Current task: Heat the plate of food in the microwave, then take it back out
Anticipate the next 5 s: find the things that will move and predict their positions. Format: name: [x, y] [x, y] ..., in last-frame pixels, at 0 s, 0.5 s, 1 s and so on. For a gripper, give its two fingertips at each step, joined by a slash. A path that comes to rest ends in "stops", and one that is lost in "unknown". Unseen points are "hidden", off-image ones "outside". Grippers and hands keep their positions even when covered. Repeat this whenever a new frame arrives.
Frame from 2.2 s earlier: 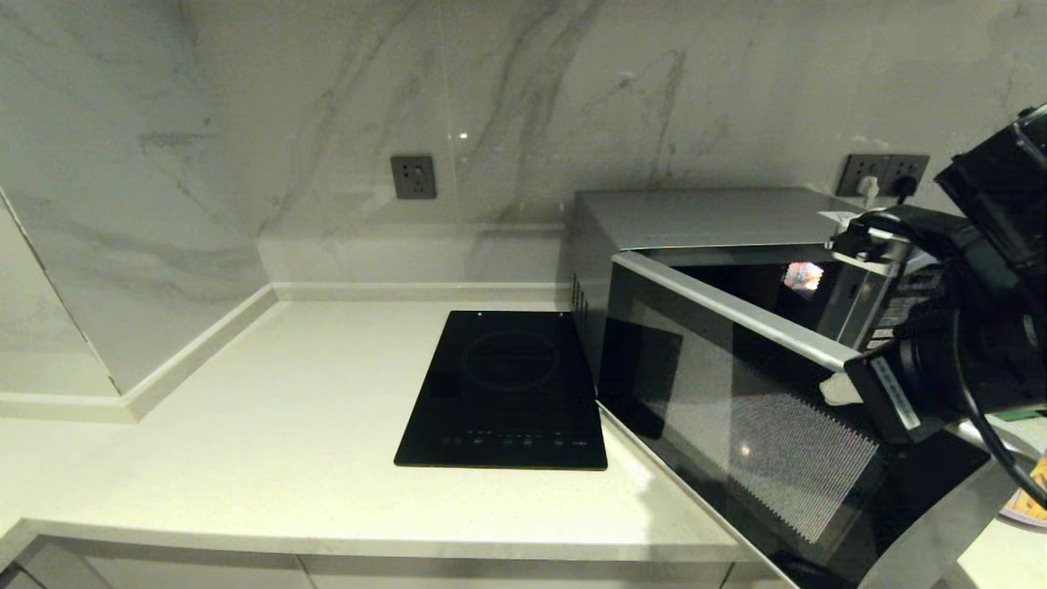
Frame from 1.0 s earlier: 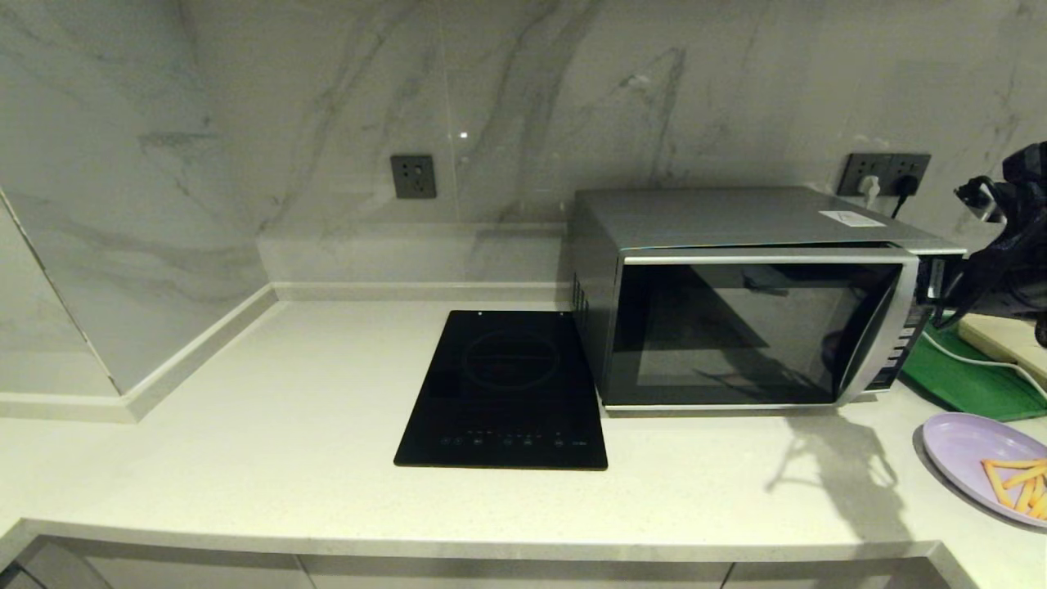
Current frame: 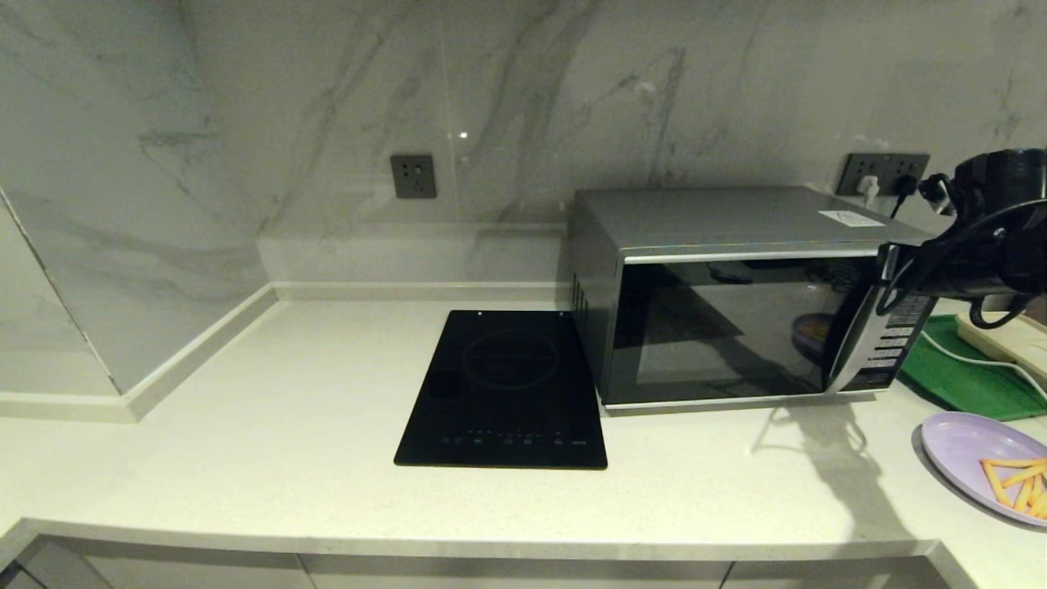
robot's right gripper: [889, 264]/[891, 265] [881, 257]/[883, 257] [865, 285]/[867, 285] [766, 288]/[768, 288] [693, 269]/[694, 270] [666, 269]/[668, 269] [658, 262]/[659, 263] [644, 253]/[646, 253] [648, 245]/[650, 245] stops

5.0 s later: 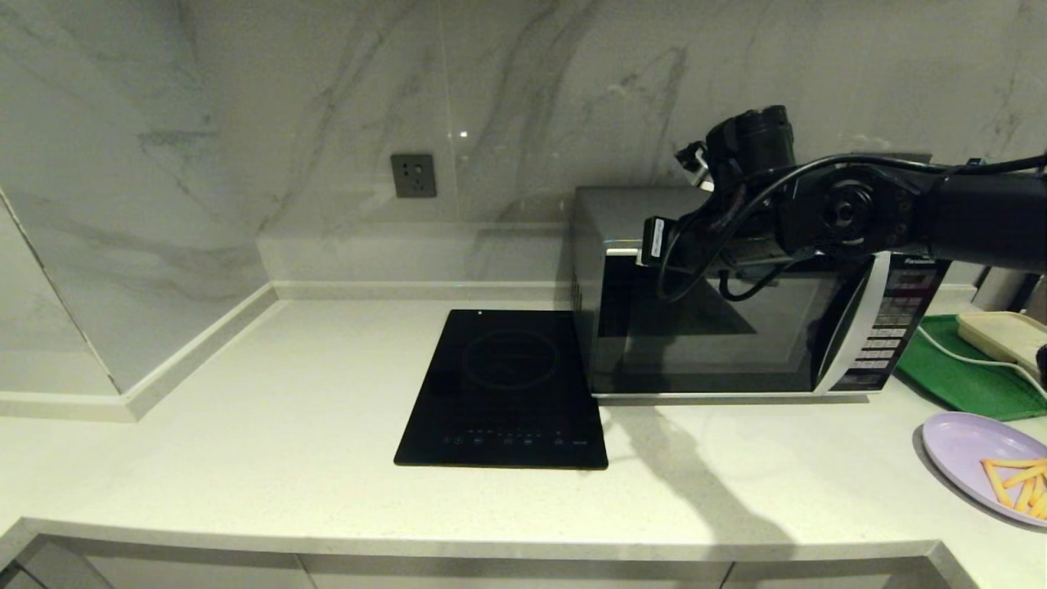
robot's right gripper: [646, 242]/[648, 242] [694, 255]/[695, 256] [914, 221]/[916, 222] outside outside outside outside stops

